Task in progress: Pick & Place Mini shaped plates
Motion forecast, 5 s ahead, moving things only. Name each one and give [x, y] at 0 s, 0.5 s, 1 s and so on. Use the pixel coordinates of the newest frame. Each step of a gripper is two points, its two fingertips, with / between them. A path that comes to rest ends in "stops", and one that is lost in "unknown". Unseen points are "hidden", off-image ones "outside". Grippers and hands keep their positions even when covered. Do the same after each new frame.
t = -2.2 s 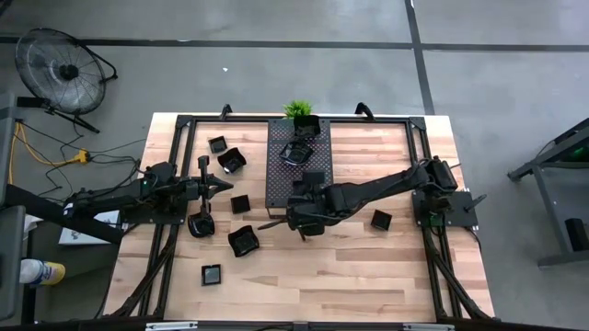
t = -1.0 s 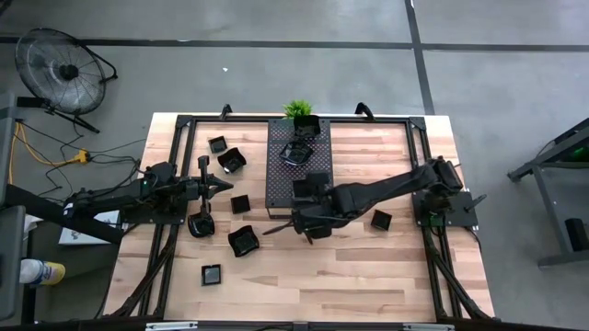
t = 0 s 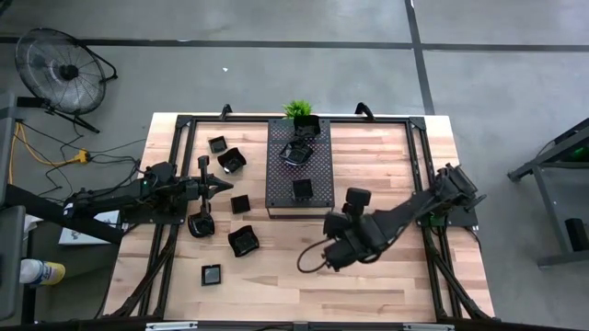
robot's right gripper: [343, 217]/[345, 208] [347, 229]/[349, 220] [369, 228]/[373, 220] [379, 231]/[383, 225] [378, 228]/[381, 220] [381, 229]/[384, 222] [380, 230]/[383, 222] [378, 233]/[381, 225] stops

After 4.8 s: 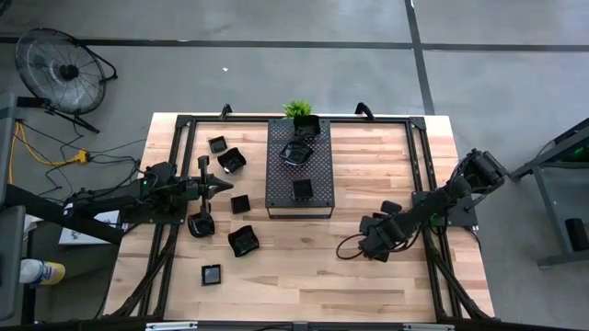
small black square plate: [381, 220] [381, 220] [381, 220] [378, 217] [369, 208] [352, 198] [333, 189] [311, 186] [302, 186] stops
robot's right gripper: [377, 234]/[379, 226] [379, 230]/[380, 227] [379, 229]/[380, 228] [378, 224]/[378, 224] [369, 216]/[370, 215] [356, 205]/[356, 205] [337, 195]/[337, 195] [317, 193]/[317, 193] [306, 193]/[306, 192] stops

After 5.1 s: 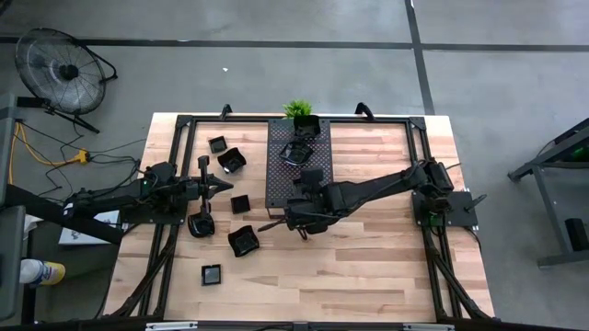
robot's right gripper: [306, 195]/[306, 192] [307, 195]/[306, 190] [328, 198]/[328, 193] [339, 206]/[339, 205] [350, 194]/[350, 194] [357, 196]/[357, 196] [361, 195]/[361, 195] stops

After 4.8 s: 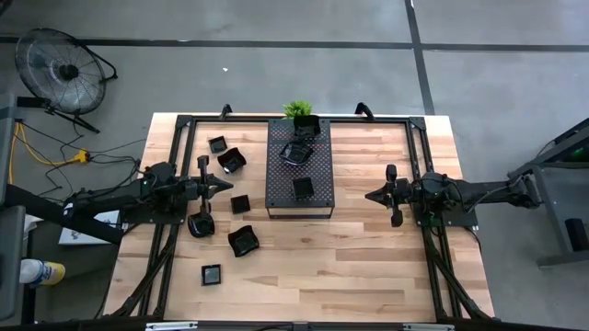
robot's left gripper: [233, 186]/[233, 186] [233, 186]/[233, 186] [234, 178]/[234, 180] [239, 175]/[240, 178] [231, 168]/[232, 171] [226, 165]/[227, 168] [230, 167]/[232, 177] [230, 165]/[233, 174] stops

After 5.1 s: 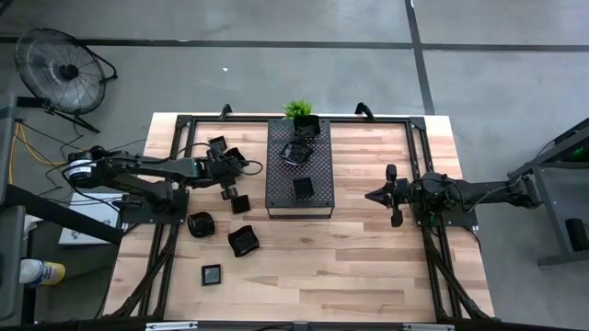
black scalloped square dish: [232, 161] [232, 160] [234, 160] [232, 148] [239, 129] [260, 117] [287, 112] [303, 113] [306, 118] [307, 122] [307, 124]
robot's left gripper: [233, 165]/[235, 172] [233, 168]/[233, 170] [234, 170]/[234, 170] [230, 160]/[230, 160] [236, 140]/[236, 140] [257, 129]/[257, 129] [283, 122]/[283, 122] [299, 124]/[299, 124] [302, 129]/[302, 129] [301, 133]/[301, 133] [302, 132]/[302, 134]

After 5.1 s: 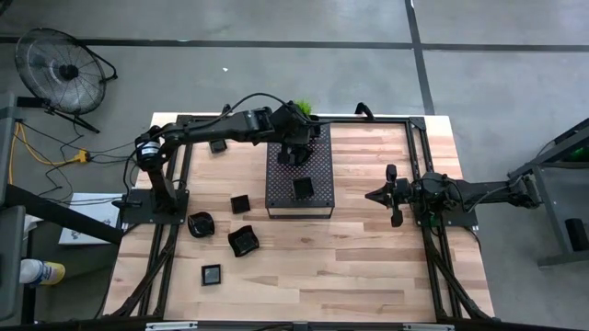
robot's left gripper: [302, 132]/[302, 135] [295, 129]/[295, 132] [261, 136]/[261, 140] [244, 162]/[245, 166] [234, 187]/[234, 190] [231, 208]/[232, 211] [232, 226]/[232, 230] [238, 229]/[239, 233] [239, 230]/[239, 233] [241, 233]/[242, 236] [248, 229]/[248, 233]

